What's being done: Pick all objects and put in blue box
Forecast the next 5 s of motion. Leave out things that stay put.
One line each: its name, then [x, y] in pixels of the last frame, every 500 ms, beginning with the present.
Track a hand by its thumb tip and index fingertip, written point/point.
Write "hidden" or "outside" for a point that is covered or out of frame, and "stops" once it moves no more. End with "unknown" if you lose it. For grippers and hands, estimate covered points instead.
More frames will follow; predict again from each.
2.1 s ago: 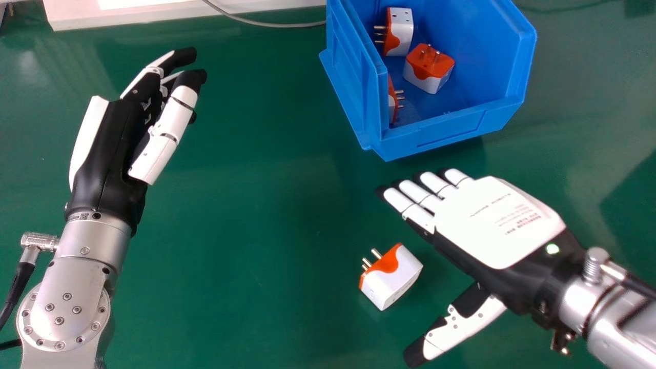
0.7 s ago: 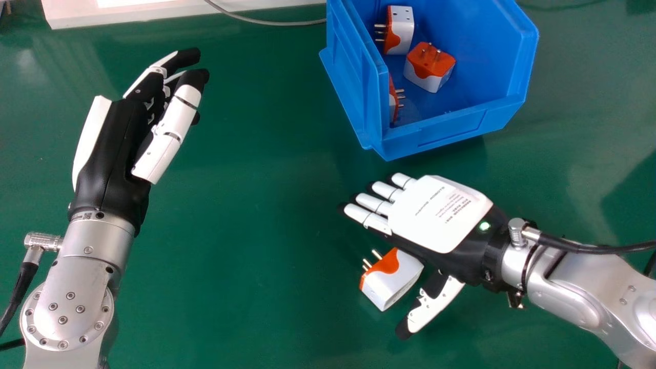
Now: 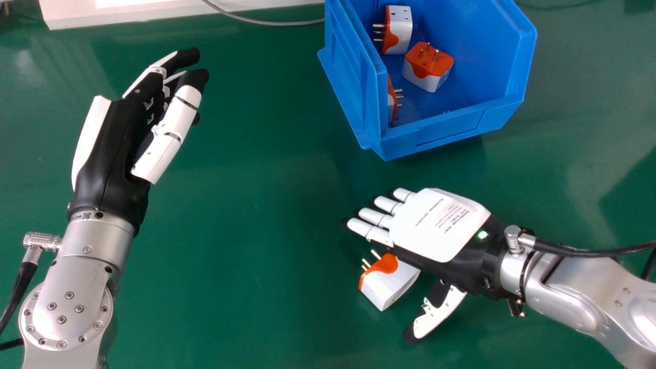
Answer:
white and orange plug adapter: [390, 276] [390, 276] [390, 276] [390, 276] [390, 276] [396, 280] [398, 277] [399, 273] [405, 258] [424, 204] [432, 175]
right robot hand: [407, 337]/[342, 223] [408, 335]/[340, 222] [408, 332]/[337, 221] [408, 332]/[337, 228] [407, 330]/[339, 249] [406, 324]/[360, 265] [405, 319]/[368, 265] [405, 314]/[373, 260] [408, 297]/[381, 244] [418, 238]/[400, 188] [416, 212]/[406, 151]

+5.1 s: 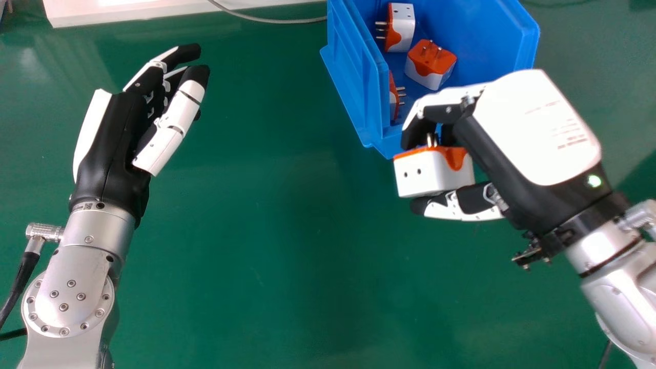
white and orange plug adapter: [434, 169] [443, 140] [454, 105] [459, 61] [448, 28] [433, 26] [431, 47] [409, 60] [395, 63] stops
left robot hand: [204, 70]/[197, 49] [203, 72]/[195, 51] [200, 74]/[193, 52] [202, 76]/[196, 51] [202, 79]/[197, 54] [205, 83]/[200, 58] [206, 86]/[201, 60] [206, 90]/[201, 65] [207, 92]/[203, 68] [211, 93]/[207, 69] [217, 102]/[212, 78]
right robot hand: [415, 207]/[407, 144] [428, 176]/[425, 106] [437, 140]/[436, 72] [443, 93]/[442, 30] [432, 58]/[433, 4] [421, 55]/[421, 0] [421, 74]/[417, 22] [426, 91]/[415, 13] [429, 101]/[417, 0] [435, 108]/[430, 0] [445, 116]/[465, 0]

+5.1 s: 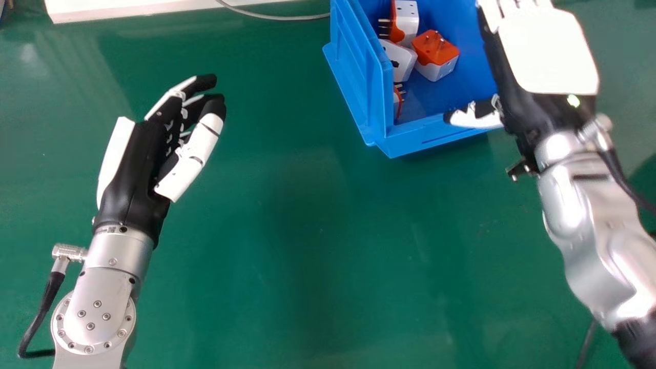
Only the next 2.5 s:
left robot hand: [218, 104]/[213, 80] [220, 122]/[212, 93] [213, 132]/[203, 97] [209, 143]/[199, 107] [205, 154]/[195, 117] [201, 165]/[191, 126]
right robot hand: [447, 118]/[473, 0] [430, 195]/[501, 51] [421, 288]/[500, 164] [426, 282]/[498, 168] [430, 276]/[496, 173] [435, 270]/[494, 177]

